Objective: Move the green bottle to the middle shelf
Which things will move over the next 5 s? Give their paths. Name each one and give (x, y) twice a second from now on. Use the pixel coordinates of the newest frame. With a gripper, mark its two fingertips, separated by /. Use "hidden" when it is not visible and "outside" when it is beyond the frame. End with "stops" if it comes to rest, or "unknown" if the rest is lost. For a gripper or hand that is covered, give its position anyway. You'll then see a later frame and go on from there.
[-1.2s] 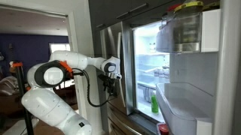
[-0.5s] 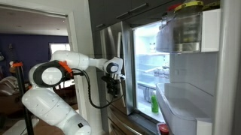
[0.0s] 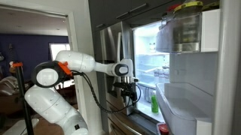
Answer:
green bottle: (154, 103) (154, 103) (154, 103) (154, 103) (154, 103) (154, 103) (154, 103) (154, 102) (154, 99) (154, 92) (156, 86)
gripper: (133, 106)/(125, 103) (144, 105)/(136, 102) (144, 104)/(136, 101) (152, 97)/(143, 95) (158, 95)/(149, 94) (158, 97)/(150, 95) (158, 100)/(150, 98) (158, 102)/(152, 100) (157, 99)/(152, 97) (158, 89)/(152, 87) (159, 86)/(153, 85)

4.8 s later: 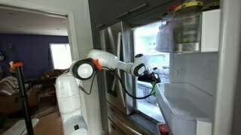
green bottle: (155, 87) (157, 84) (159, 80) (161, 77) (162, 77) stops
gripper: (159, 86)/(153, 85) (160, 85)/(154, 84) (164, 78)/(158, 77) (164, 77)/(158, 76) (165, 78)/(160, 77) (165, 78)/(160, 77) (166, 78)/(159, 77) (166, 79)/(158, 78) (166, 76)/(158, 75) (161, 74)/(154, 72) (158, 75)/(150, 72)

